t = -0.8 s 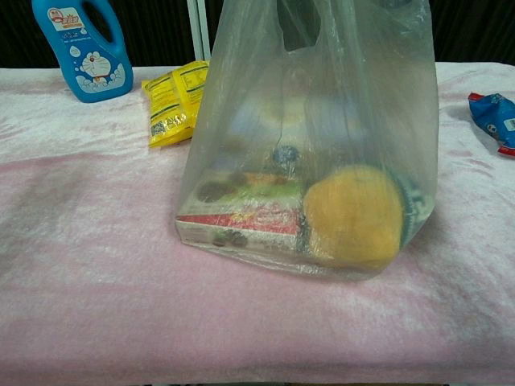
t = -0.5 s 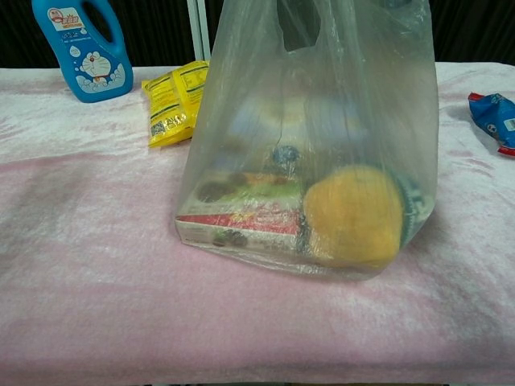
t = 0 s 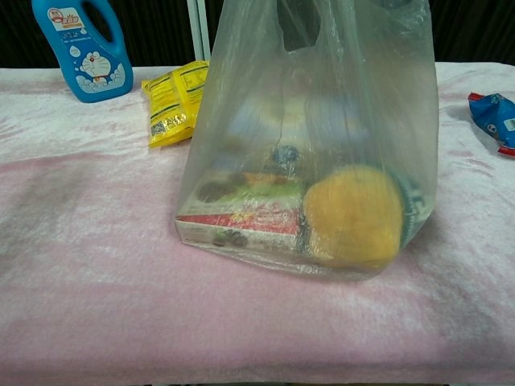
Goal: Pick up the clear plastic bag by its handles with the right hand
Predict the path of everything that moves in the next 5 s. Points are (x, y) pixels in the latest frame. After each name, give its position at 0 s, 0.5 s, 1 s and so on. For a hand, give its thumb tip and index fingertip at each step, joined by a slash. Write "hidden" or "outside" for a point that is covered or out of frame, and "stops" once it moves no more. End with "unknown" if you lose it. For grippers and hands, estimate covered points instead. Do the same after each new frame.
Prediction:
clear plastic bag of groceries: (314, 142) (314, 142) (312, 142) (312, 142) (308, 142) (307, 142) (310, 142) (307, 142) (302, 143) (311, 142) (293, 127)
right robot hand: outside outside (406, 0)/(393, 11) outside outside outside (310, 0)/(282, 6) (296, 0)/(262, 8) (290, 0)/(256, 3) outside outside

